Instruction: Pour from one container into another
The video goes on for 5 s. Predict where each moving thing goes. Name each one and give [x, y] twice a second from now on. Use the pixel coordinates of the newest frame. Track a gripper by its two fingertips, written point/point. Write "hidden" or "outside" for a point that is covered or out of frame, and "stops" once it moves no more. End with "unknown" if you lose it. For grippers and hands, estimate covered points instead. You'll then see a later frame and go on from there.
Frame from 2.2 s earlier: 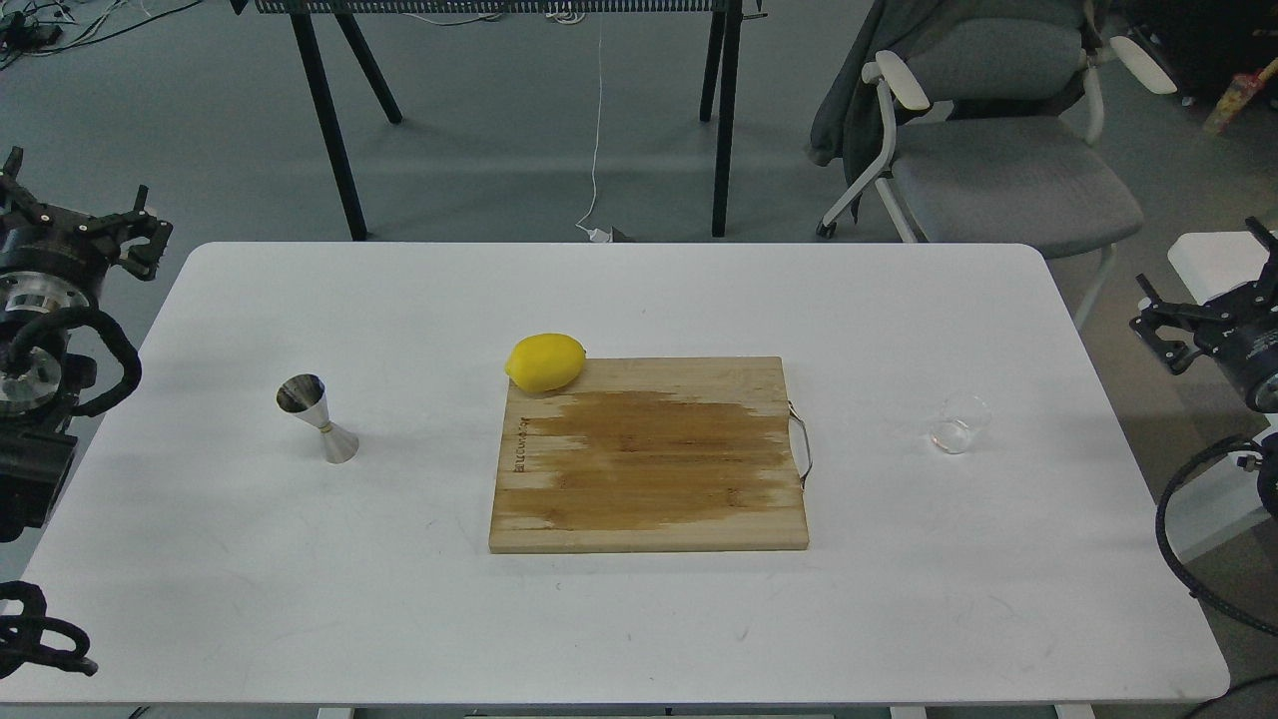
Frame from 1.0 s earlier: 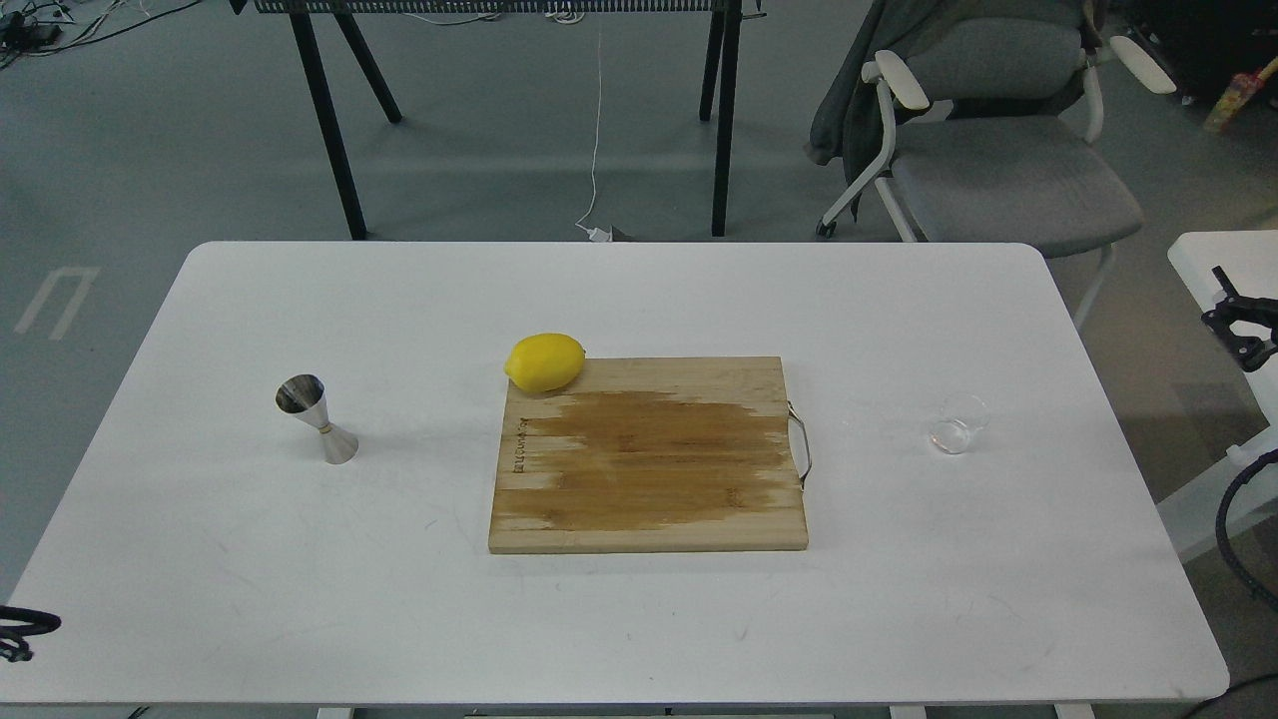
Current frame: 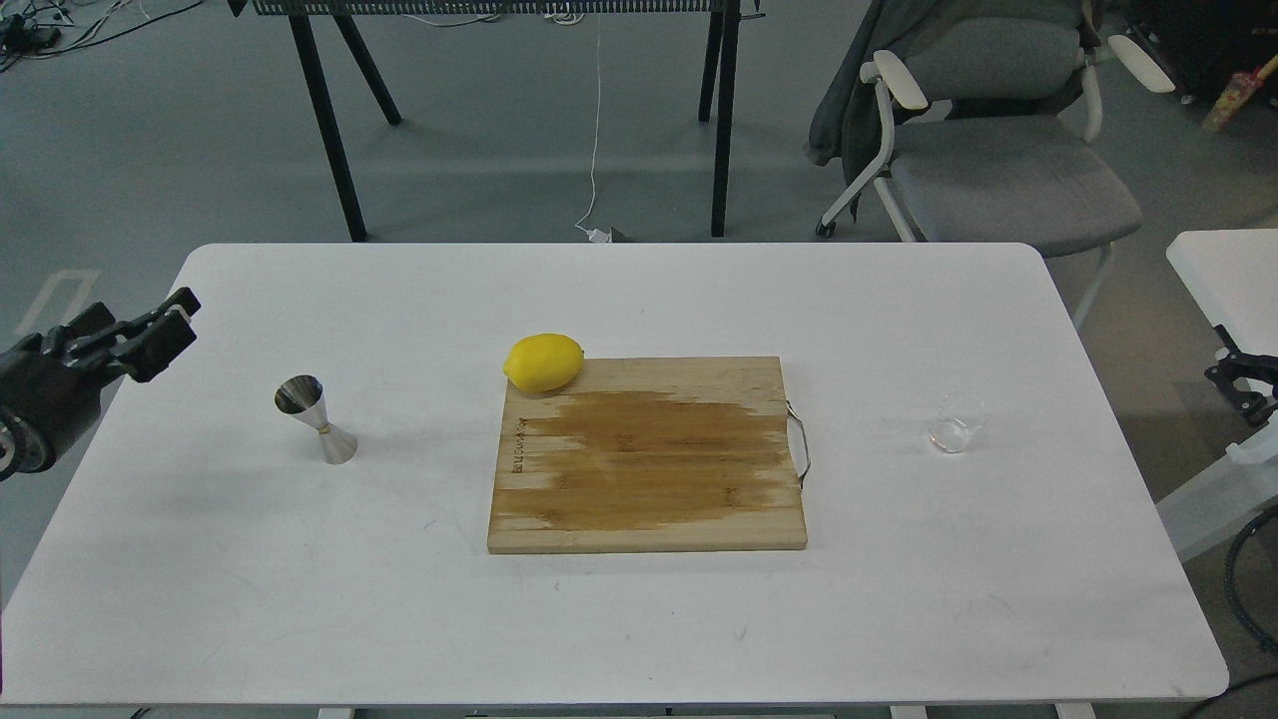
steel jigger: [317, 417] [317, 417] [317, 417] [317, 417] [317, 417] [317, 417] [317, 417] [311, 404] [304, 382] hidden hidden
robot's left gripper: [183, 291]/[101, 302] [210, 378]/[130, 382] [289, 410]/[211, 406] [324, 446]/[252, 447] [371, 430]/[304, 433] [370, 417]/[304, 423] [371, 398]/[312, 406] [335, 393]/[329, 393] [313, 347]/[308, 348] [245, 87]/[243, 91] outside
robot's right gripper: outside/[1231, 325] outside/[1240, 340] outside/[1251, 348] outside/[1253, 352] outside/[1258, 361] outside/[1276, 366] outside stops

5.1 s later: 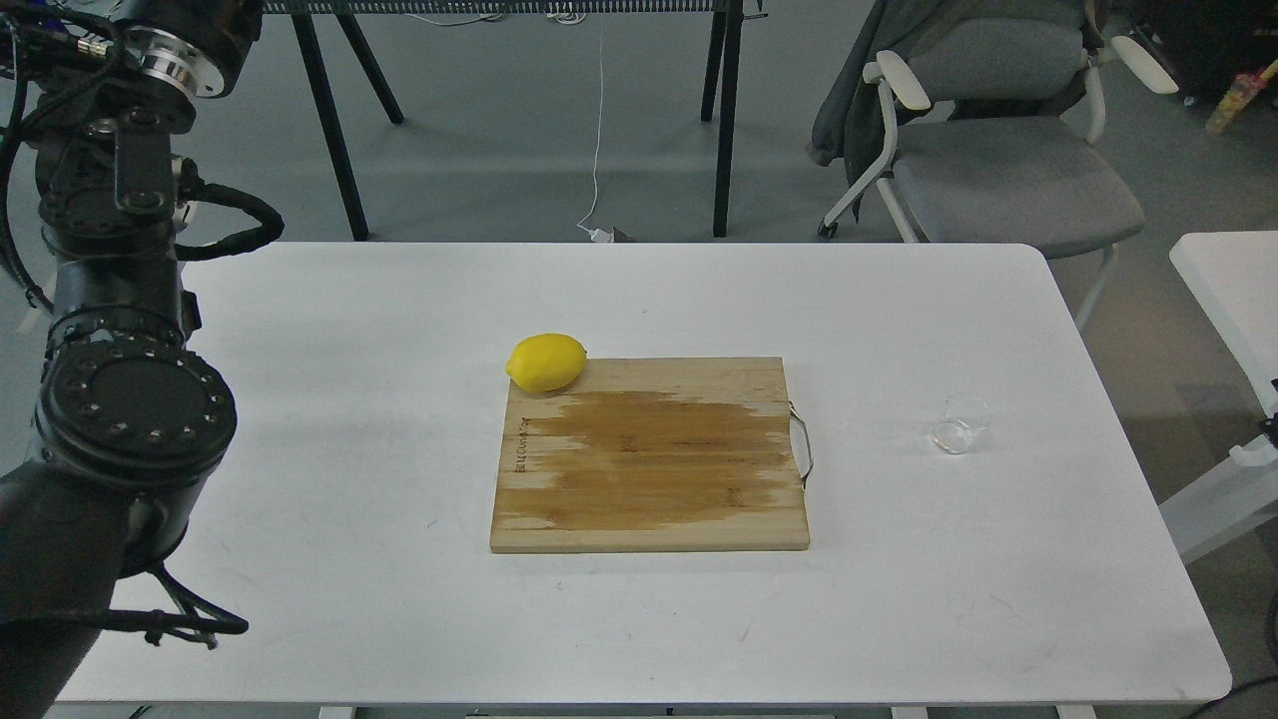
steel jigger: hidden hidden [702, 211] [730, 210] [744, 307] [735, 377] [689, 371] [654, 365] [648, 382] [644, 399] [645, 409]
robot's left gripper: outside outside [760, 232]/[756, 236] [767, 179]/[764, 180] [783, 304]/[779, 303] [771, 386]/[769, 386] [719, 350]/[717, 349] [688, 376]/[684, 374] [670, 385]/[662, 381] [680, 399]/[665, 390] [684, 403]/[667, 393]

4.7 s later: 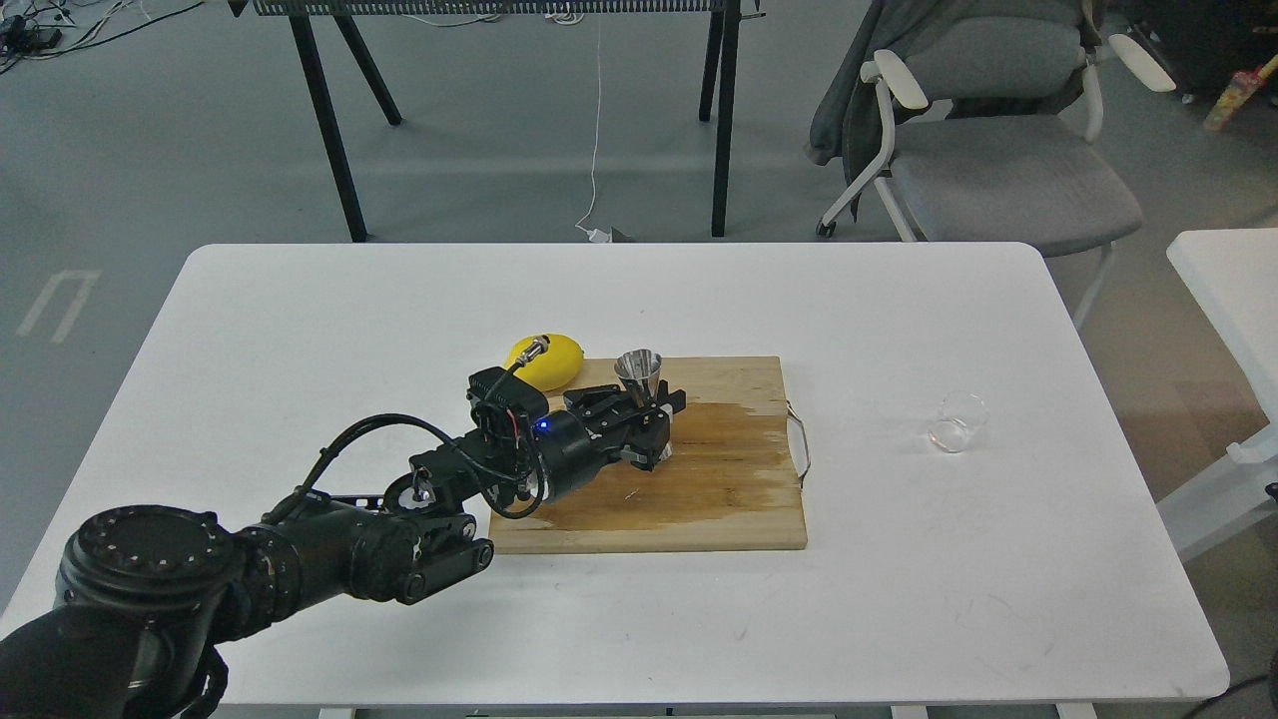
steel jigger: [645, 407] [646, 415] [650, 428] stops
robot's left gripper: [683, 402]/[668, 392] [685, 406]/[665, 394] [690, 418]/[662, 399] [701, 438]/[653, 404] [695, 457]/[643, 422] [692, 466]/[640, 432] [693, 468]/[641, 434] [695, 465]/[643, 431] [692, 464]/[640, 430] [669, 460]/[618, 428] [633, 466]/[582, 434]

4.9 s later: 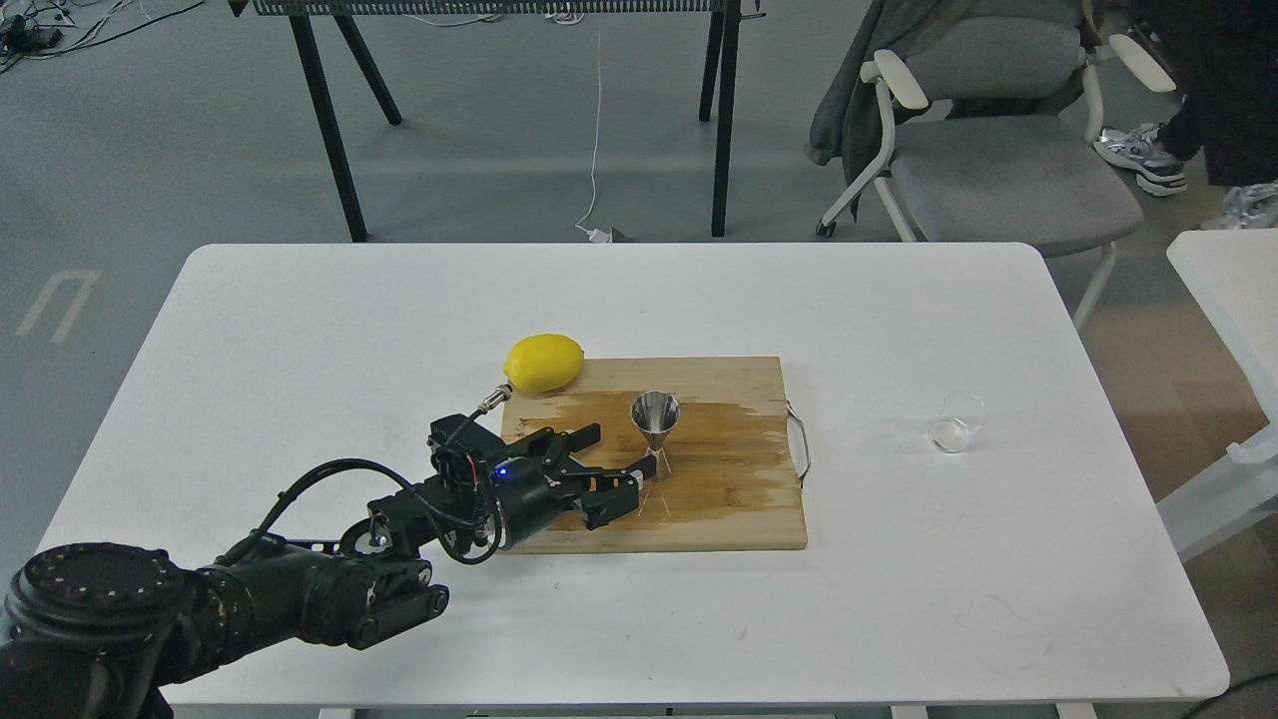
robot's left gripper: [643, 466]/[592, 434] [481, 435]/[431, 409] [392, 336]/[358, 366] [86, 136]/[125, 218] outside/[94, 193] [14, 133]/[117, 200] [33, 153]/[133, 218] [35, 155]/[133, 219] [31, 164]/[129, 227] [42, 171]/[139, 233] [45, 185]/[139, 246]
robot's right gripper: outside outside outside outside/[1185, 358] [1213, 290]/[1112, 326] [1131, 363]/[1047, 375] [1085, 429]/[1008, 438] [1024, 424]/[951, 440] [998, 430]/[931, 447] [998, 416]/[934, 434] [978, 414]/[933, 427]

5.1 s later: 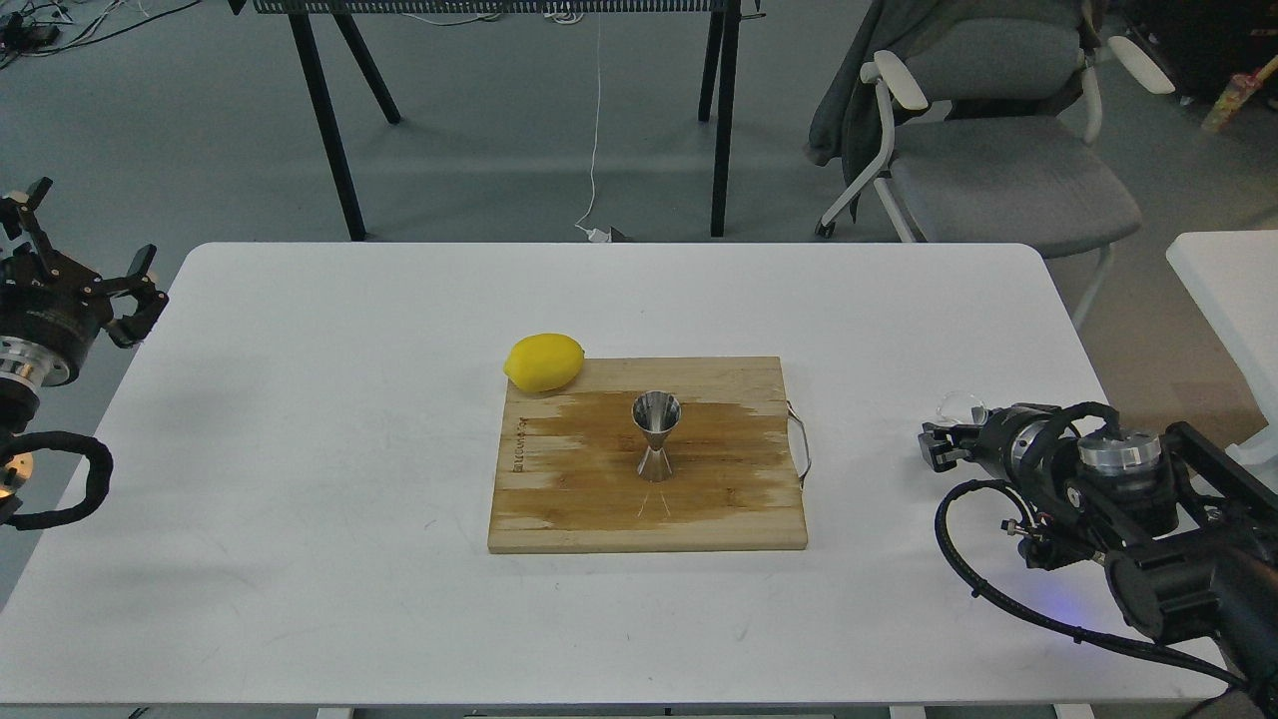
small clear glass cup: [956, 423] [954, 421] [952, 416] [935, 385] [871, 292] [733, 306] [679, 324] [653, 339] [657, 347] [662, 355] [665, 362]
robot's left gripper: [47, 188]/[141, 248] [39, 195]/[133, 255] [43, 197]/[137, 257] [45, 201]/[137, 260] [47, 211]/[139, 270] [52, 212]/[143, 271] [71, 216]/[160, 274] stops
robot's right gripper: [978, 414]/[934, 427] [972, 408]/[935, 420] [969, 406]/[933, 418] [951, 366]/[915, 380] [878, 257]/[842, 284] [720, 272]/[704, 315] [658, 297]/[659, 341] [639, 304]/[647, 346] [650, 313]/[664, 351] [651, 331]/[669, 366] [646, 328]/[664, 363]

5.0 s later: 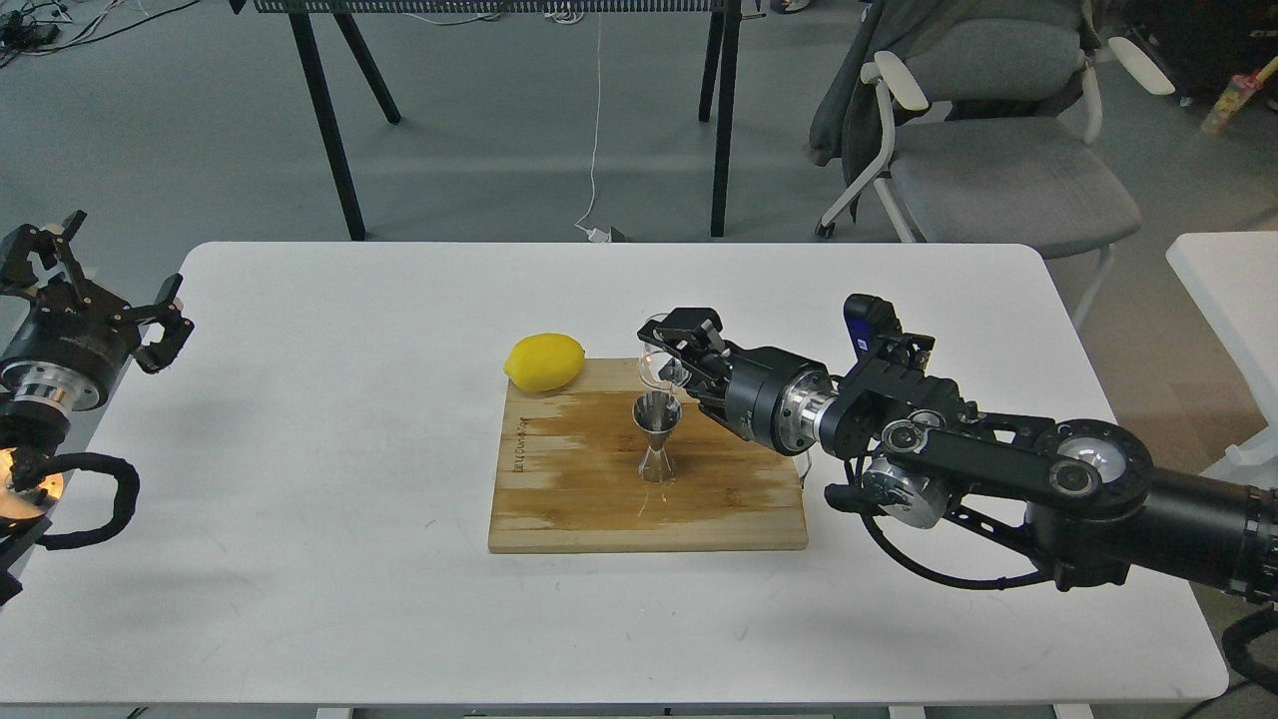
small clear glass cup: [665, 362] [661, 356] [657, 355] [655, 358] [655, 360] [651, 367] [647, 362] [647, 361] [654, 344] [837, 231] [988, 322]
robot's right gripper: [646, 328]/[664, 362] [644, 325]/[664, 358] [639, 329]/[661, 359] [634, 339]/[660, 365] [634, 342]/[662, 365] [627, 352]/[657, 372] [625, 352]/[656, 370] [623, 351]/[656, 367] [623, 317]/[654, 337] [847, 167]/[816, 211] [1016, 361]/[971, 366]

